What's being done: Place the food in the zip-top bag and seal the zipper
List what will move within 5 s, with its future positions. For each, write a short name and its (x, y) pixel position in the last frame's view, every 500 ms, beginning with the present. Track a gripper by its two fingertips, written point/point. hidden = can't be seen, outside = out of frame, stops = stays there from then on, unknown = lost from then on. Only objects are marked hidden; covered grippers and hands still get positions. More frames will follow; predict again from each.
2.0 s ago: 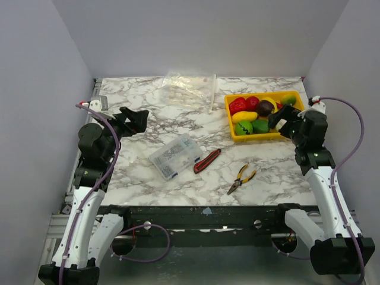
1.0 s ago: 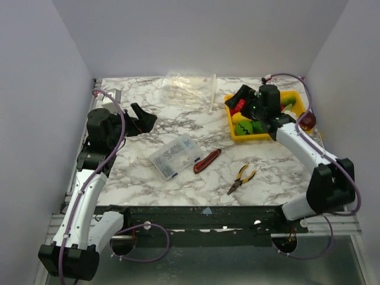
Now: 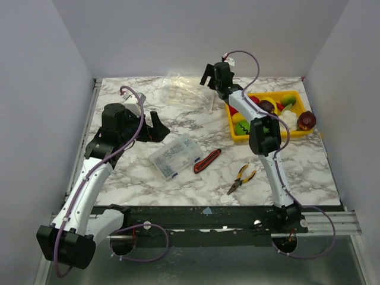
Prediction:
clear zip-top bag: (188, 92) (184, 92) (178, 93) (176, 93) (176, 93) (176, 93) (174, 92) (174, 93) (179, 95) (168, 125) (165, 135)
robot's left gripper: (152, 128)/(170, 130) (152, 128)/(170, 131) (153, 129)/(170, 131) (156, 124)/(173, 125) (162, 127)/(178, 128) (161, 131)/(177, 133) (161, 132)/(177, 134) (161, 132)/(177, 134) (168, 114)/(184, 114) (166, 96)/(184, 95) (168, 105)/(183, 104)
robot's right gripper: (203, 80)/(218, 85) (203, 85)/(215, 88) (203, 84)/(205, 84) (200, 86)/(200, 86) (200, 82)/(204, 86) (198, 89)/(205, 93) (193, 88)/(197, 92) (190, 94)/(190, 94) (185, 85)/(185, 85) (181, 115)/(181, 115) (172, 120)/(172, 120)

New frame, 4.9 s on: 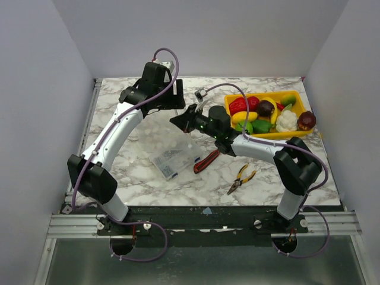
clear zip-top bag: (164, 135) (166, 134) (164, 134) (162, 133) (163, 133) (164, 133) (166, 126) (160, 126) (156, 129) stops
robot's left gripper: (168, 105)/(184, 104) (169, 106)/(181, 106) (176, 108)/(176, 108) (173, 114)/(173, 114) (174, 114)/(174, 114) (176, 114)/(176, 114) (171, 114)/(175, 115) (166, 121)/(166, 121) (165, 120)/(165, 120) (168, 121)/(168, 121) (168, 121)/(168, 121)
robot's right gripper: (171, 118)/(171, 118) (173, 119)/(173, 119) (170, 117)/(178, 116) (184, 114)/(199, 116) (187, 115)/(197, 117) (186, 118)/(188, 118) (184, 112)/(184, 112) (184, 115)/(200, 116) (221, 102)/(241, 105) (233, 118)/(252, 120) (238, 126)/(256, 127)

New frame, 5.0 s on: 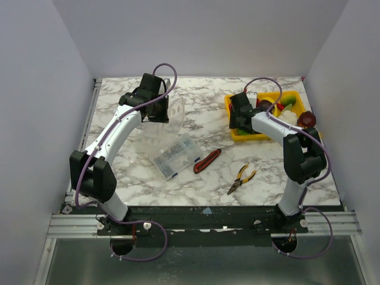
clear zip-top bag: (159, 131) (160, 131) (160, 131) (161, 131) (162, 131) (162, 128) (163, 125) (164, 124) stops
green striped toy watermelon: (244, 129) (244, 128) (214, 118) (192, 125) (174, 130) (166, 134) (158, 138) stops
robot's left gripper: (168, 121)/(168, 121) (169, 121)/(169, 121) (170, 122)/(170, 122) (169, 120)/(169, 120) (169, 117)/(169, 117) (170, 116)/(170, 116) (164, 117)/(164, 117) (163, 115)/(164, 115) (165, 118)/(165, 118) stops
robot's right gripper: (238, 126)/(256, 127) (238, 124)/(254, 126) (210, 114)/(221, 116) (176, 125)/(182, 121) (170, 125)/(179, 125) (168, 120)/(182, 123) (176, 115)/(192, 115) (243, 90)/(262, 97) (276, 109)/(292, 118) (306, 107)/(323, 120) (308, 109)/(323, 122)

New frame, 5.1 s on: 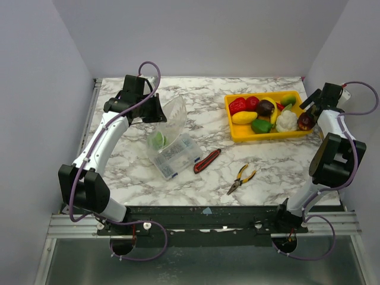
green striped toy watermelon: (157, 141) (157, 141) (157, 141) (157, 141) (157, 141) (155, 141) (151, 143) stops
dark red apple: (306, 121) (305, 121) (298, 117) (254, 106) (190, 110) (170, 113) (162, 123) (159, 128) stops
dark purple-brown fruit: (265, 108) (265, 108) (265, 108) (265, 108) (265, 108) (265, 108) (265, 108) hidden hidden hidden (254, 106)
robot's right gripper: (306, 109)/(321, 122) (300, 113)/(313, 126) (300, 113)/(311, 123) (250, 99)/(262, 105) (176, 112)/(187, 107) (166, 108)/(182, 104) (168, 106)/(186, 102) (210, 95)/(230, 96) (260, 99)/(278, 107) (259, 101)/(277, 108) (260, 105)/(275, 110)

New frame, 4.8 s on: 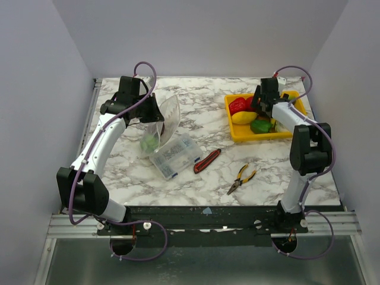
clear zip-top bag: (160, 127) (160, 127) (160, 127) (160, 128) (159, 129) (160, 129) (162, 125) (164, 118) (164, 115) (163, 112) (161, 108)
green striped toy watermelon: (150, 143) (150, 143) (150, 143) (150, 143) (150, 144) (149, 145) (155, 141) (167, 134) (168, 130) (162, 126) (157, 122)
dark red apple: (159, 128) (159, 128) (159, 128) (159, 128) (159, 128) (159, 129) (164, 125) (171, 118) (171, 115) (166, 115) (161, 114)
dark purple-brown fruit: (264, 107) (240, 104) (217, 101) (181, 108) (170, 115) (166, 128) (164, 129) (166, 120) (166, 114) (164, 112) (162, 110)
robot's left gripper: (163, 119)/(164, 119) (163, 119)/(163, 119) (163, 118)/(163, 118) (163, 118)/(163, 118) (163, 118)/(163, 118) (162, 118)/(162, 118) (161, 118)/(161, 118) (153, 92)/(154, 92) (157, 101)/(157, 101) (157, 94)/(157, 94) (156, 89)/(156, 89)
robot's right gripper: (258, 105)/(276, 111) (261, 105)/(276, 109) (233, 95)/(246, 98) (173, 114)/(184, 107) (167, 114)/(182, 110) (170, 114)/(188, 111) (177, 115)/(183, 114) (162, 82)/(162, 82) (172, 97)/(172, 97) (172, 91)/(172, 91) (171, 94)/(171, 94)

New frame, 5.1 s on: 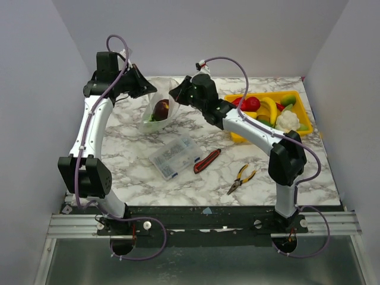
clear zip-top bag: (160, 107) (162, 118) (159, 117) (159, 121) stops
green striped toy watermelon: (156, 122) (157, 132) (152, 136) (151, 142) stops
dark red apple: (160, 114) (165, 122) (160, 116) (159, 123) stops
dark purple-brown fruit: (161, 109) (166, 121) (161, 120) (161, 123) stops
white cauliflower with green leaves: (289, 121) (289, 121) (289, 121) (289, 121) (289, 121) (289, 121) (288, 119) (288, 116) (248, 114) (209, 112) (169, 110)
robot's left gripper: (156, 89)/(156, 89) (157, 99)/(157, 99) (150, 102)/(150, 102) (151, 106)/(151, 106) stops
robot's right gripper: (171, 92)/(171, 92) (172, 104)/(174, 104) (169, 99)/(187, 99) (244, 83)/(263, 90) (279, 108)/(296, 118) (281, 113)/(298, 121) (288, 116)/(292, 117) (293, 108)/(293, 108) (241, 83)/(241, 83) (178, 96)/(178, 96) (174, 106)/(174, 106)

